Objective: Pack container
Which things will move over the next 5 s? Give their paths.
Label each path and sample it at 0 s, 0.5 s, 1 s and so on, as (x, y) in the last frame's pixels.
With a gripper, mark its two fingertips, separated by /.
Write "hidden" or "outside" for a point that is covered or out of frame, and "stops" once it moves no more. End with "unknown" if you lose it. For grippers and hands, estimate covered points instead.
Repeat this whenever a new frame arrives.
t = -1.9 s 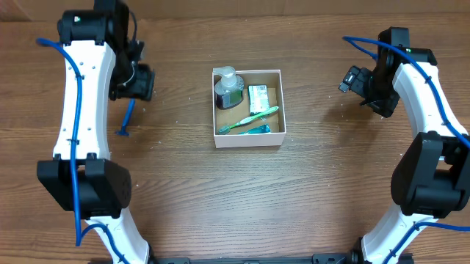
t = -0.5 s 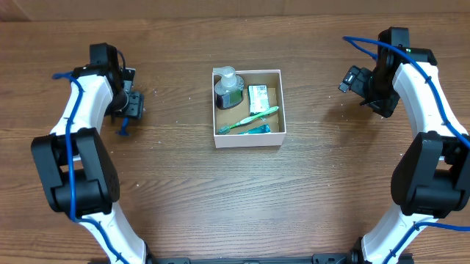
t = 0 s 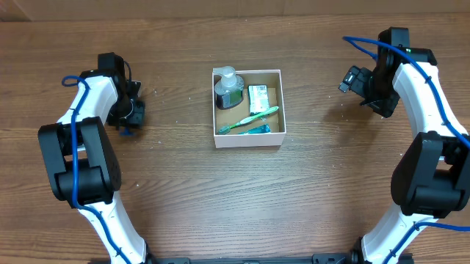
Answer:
blue razor: (128, 118) (133, 122) (173, 45) (229, 84) (252, 109) (251, 123) stops
robot's left gripper: (127, 124)/(138, 125) (132, 129)/(134, 129) (171, 64)/(172, 65) (243, 95)/(244, 96) (239, 114)/(239, 115) (241, 112)/(244, 124) (254, 89)/(259, 104) (207, 50)/(243, 78) (200, 51)/(240, 73) (112, 45)/(172, 62) (99, 43)/(158, 52)

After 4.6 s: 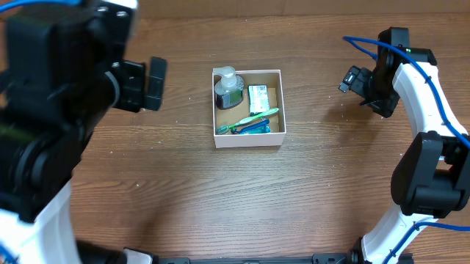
robot's left gripper: (97, 48)/(159, 64) (106, 55)/(161, 63) (110, 111)/(159, 115) (110, 140)/(155, 141) (108, 149)/(151, 147) (114, 158)/(153, 154) stops
robot's right gripper: (344, 92)/(375, 109) (344, 92)/(375, 109) (344, 92)/(375, 109) (344, 92)/(375, 109) (344, 92)/(375, 109) (344, 92)/(375, 109) (344, 92)/(375, 109) (344, 92)/(375, 109) (377, 60)/(415, 82) (409, 88)/(457, 99) (359, 131)/(400, 129)

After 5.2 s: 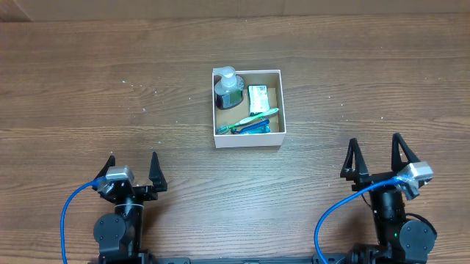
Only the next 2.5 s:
robot's right gripper: (353, 139)/(394, 135) (344, 144)/(382, 142) (343, 147)/(380, 147) stops

